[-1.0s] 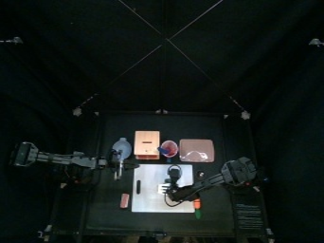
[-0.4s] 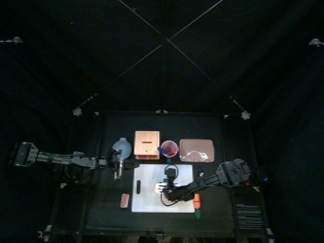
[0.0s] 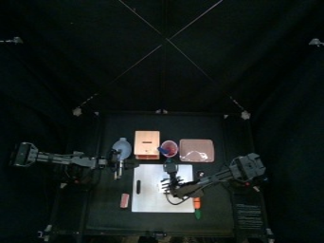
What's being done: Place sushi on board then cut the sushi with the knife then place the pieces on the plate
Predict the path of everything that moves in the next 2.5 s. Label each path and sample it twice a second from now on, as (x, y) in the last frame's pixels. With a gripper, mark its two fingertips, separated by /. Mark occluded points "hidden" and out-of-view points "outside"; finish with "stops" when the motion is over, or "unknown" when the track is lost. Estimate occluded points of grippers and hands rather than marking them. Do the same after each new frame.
right gripper: (159, 191)/(158, 184) (173, 174)/(170, 168) (179, 155)/(175, 150) (173, 156)/(168, 153) (171, 157)/(165, 155) (171, 158)/(165, 157)

